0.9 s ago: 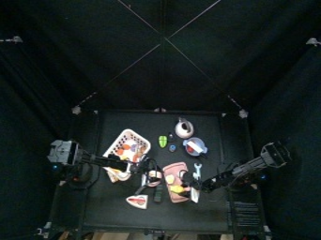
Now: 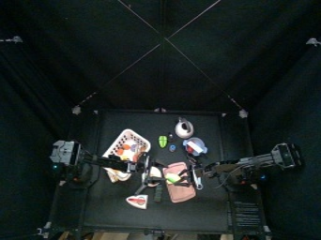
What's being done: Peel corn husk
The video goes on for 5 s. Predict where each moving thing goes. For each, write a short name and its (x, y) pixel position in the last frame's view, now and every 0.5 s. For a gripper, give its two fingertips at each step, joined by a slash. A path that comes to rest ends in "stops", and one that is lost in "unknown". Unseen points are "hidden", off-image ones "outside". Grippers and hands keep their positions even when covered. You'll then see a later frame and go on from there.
toy corn with green husk: (173, 178) (173, 177) (173, 177) (173, 173) (170, 175) (169, 176) (170, 175) (171, 174) (171, 172) (171, 170) (172, 169)
robot's left gripper: (166, 167)/(163, 179) (169, 169)/(167, 180) (171, 168)/(168, 179) (171, 169)/(169, 177) (170, 168)/(169, 174) (169, 169)/(168, 175) (170, 168)/(170, 174) stops
robot's right gripper: (176, 183)/(176, 177) (176, 181)/(176, 176) (176, 182)/(176, 176) (176, 181)/(175, 176) (176, 182)/(176, 178) (179, 180)/(180, 176) (177, 180)/(180, 171) (171, 182)/(174, 172) (168, 178)/(172, 169) (169, 177)/(173, 169) (170, 175)/(174, 169)

